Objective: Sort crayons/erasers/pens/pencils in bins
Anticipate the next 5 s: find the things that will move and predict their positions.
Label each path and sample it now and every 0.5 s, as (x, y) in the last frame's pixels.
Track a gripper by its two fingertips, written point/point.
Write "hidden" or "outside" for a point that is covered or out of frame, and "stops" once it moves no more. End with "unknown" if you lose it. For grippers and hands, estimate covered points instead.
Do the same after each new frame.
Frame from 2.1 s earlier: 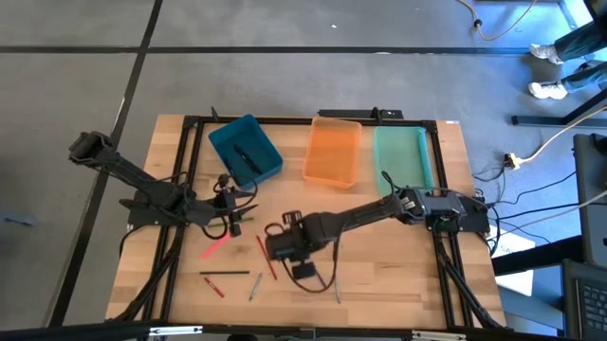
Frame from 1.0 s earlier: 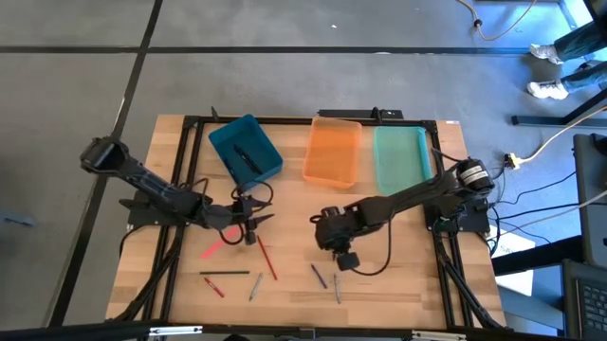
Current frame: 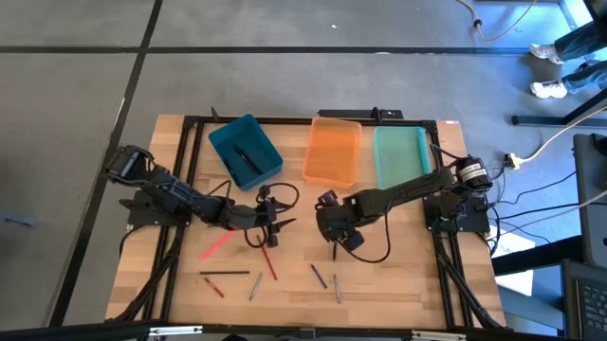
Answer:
short black pen: (335, 248) (335, 248) (335, 248) (335, 248) (335, 248) (333, 246) (330, 244) (318, 243) (297, 228) (278, 192) (263, 148)
robot's left gripper: (294, 207)/(296, 218) (293, 209)/(295, 220) (289, 201)/(292, 212) (294, 198)/(297, 209) (286, 196)/(289, 207) (286, 198)/(289, 208) (281, 199)/(285, 210) (269, 188)/(274, 198) (264, 186)/(270, 195) (249, 184)/(256, 193) (242, 185)/(249, 194)
robot's right gripper: (333, 230)/(326, 218) (335, 232)/(326, 224) (340, 237)/(331, 229) (341, 240)/(332, 233) (340, 245)/(330, 239) (338, 244)/(333, 241) (335, 242)/(333, 241) (319, 244)/(318, 242) (300, 227)/(300, 225) (269, 190)/(269, 188) (253, 150)/(254, 149)

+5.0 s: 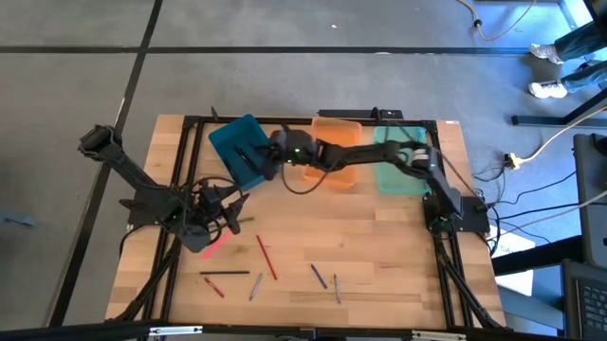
short black pen: (263, 148) (251, 152) stops
robot's left gripper: (242, 185)/(249, 194) (242, 185)/(248, 193) (246, 194)/(252, 202) (246, 201)/(251, 210) (255, 209)/(261, 218) (286, 226)/(288, 237) (297, 246)/(299, 257) (314, 248)/(317, 259) (310, 247)/(312, 258) (301, 238)/(306, 249) (297, 232)/(302, 243)
robot's right gripper: (253, 150)/(254, 149) (246, 155)/(248, 152) (243, 150)/(247, 141) (248, 166)/(249, 159) (277, 178)/(278, 172) (304, 217)/(304, 209) (333, 251)/(332, 244) (356, 252)/(353, 245) (354, 278)/(348, 272) (342, 280)/(336, 275) (343, 292)/(335, 290)

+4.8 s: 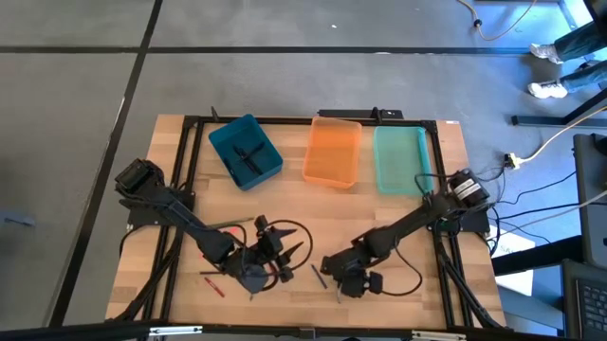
robot's left gripper: (297, 230)/(302, 241) (297, 232)/(302, 243) (296, 232)/(302, 242) (298, 221)/(304, 232) stops
robot's right gripper: (346, 292)/(338, 289) (342, 291)/(335, 288) (342, 277)/(339, 275) (345, 276)/(343, 275) (358, 252)/(357, 251) (362, 240)/(361, 239) (357, 244)/(355, 240) (351, 242)/(350, 240) (352, 233)/(352, 232) (360, 202)/(360, 201) (397, 147)/(399, 145)

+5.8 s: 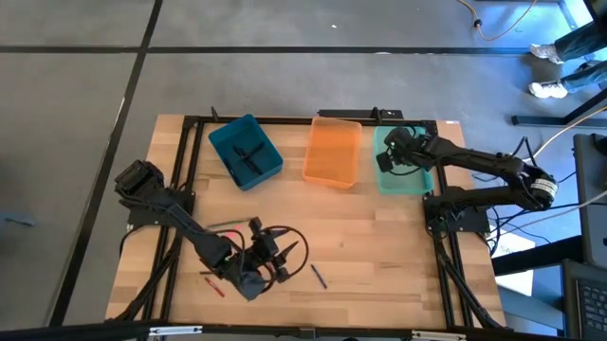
purple crayon: (319, 276) (319, 276) (319, 276) (319, 276) (319, 276) (319, 276) (319, 276) (319, 276) (314, 282) (309, 289) (305, 297)
robot's left gripper: (291, 230)/(297, 241) (289, 228)/(296, 239) (291, 228)/(297, 238) (289, 224)/(295, 234) (284, 221)/(291, 230) (283, 216)/(290, 225) (283, 216)/(290, 225) (283, 216)/(290, 226) stops
robot's right gripper: (396, 153)/(398, 152) (394, 153)/(396, 153) (392, 155)/(397, 155) (368, 146)/(373, 142) (343, 194)/(344, 188) (326, 254)/(321, 247) (322, 277)/(316, 276) (320, 269)/(317, 270) (320, 266)/(313, 272) (312, 280)/(305, 291) (312, 285)/(307, 295)

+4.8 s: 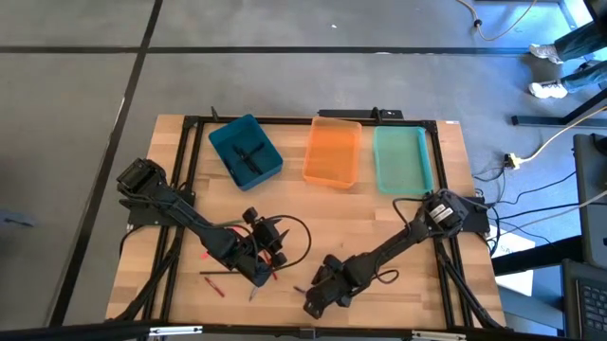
purple crayon: (306, 293) (302, 303) (298, 311) (296, 318) stops
robot's left gripper: (282, 220)/(288, 229) (279, 218)/(285, 228) (265, 216)/(271, 225) (244, 197)/(252, 205) (239, 191)/(247, 198) (237, 192)/(245, 200) (232, 195)/(241, 202) (232, 195)/(240, 203) (229, 196)/(237, 203) (235, 200)/(243, 207) (245, 204)/(253, 212)
robot's right gripper: (312, 283)/(307, 295) (308, 279)/(302, 282) (302, 304)/(300, 297) (273, 283)/(271, 276) (254, 295)/(250, 289) (261, 282)/(259, 279) (260, 278)/(259, 276) (275, 267)/(275, 266) (288, 255)/(288, 253) (300, 237)/(300, 235) (334, 211)/(335, 210)

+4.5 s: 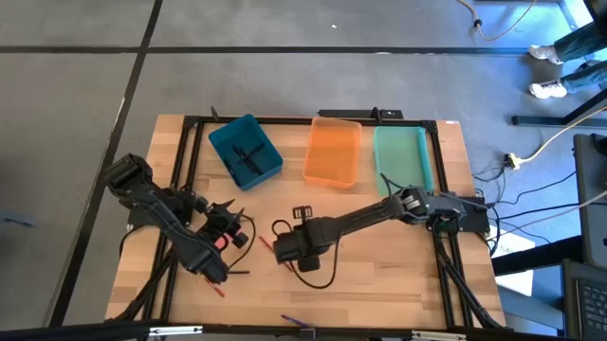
robot's left gripper: (235, 200)/(243, 207) (245, 204)/(253, 212) (287, 218)/(292, 228) (295, 221)/(299, 231) (298, 222)/(301, 232) (297, 221)/(300, 231) (296, 218)/(300, 228) (295, 216)/(300, 226) (313, 227)/(314, 238) (314, 232)/(315, 244) (295, 233)/(297, 245)
robot's right gripper: (300, 237)/(300, 235) (334, 211)/(335, 210) (395, 163)/(397, 162) (398, 153)/(400, 153) (398, 159)/(401, 158) (392, 156)/(401, 154) (378, 147)/(386, 143) (358, 157)/(365, 151) (333, 190)/(337, 182) (309, 227)/(310, 216) (285, 241)/(287, 230)

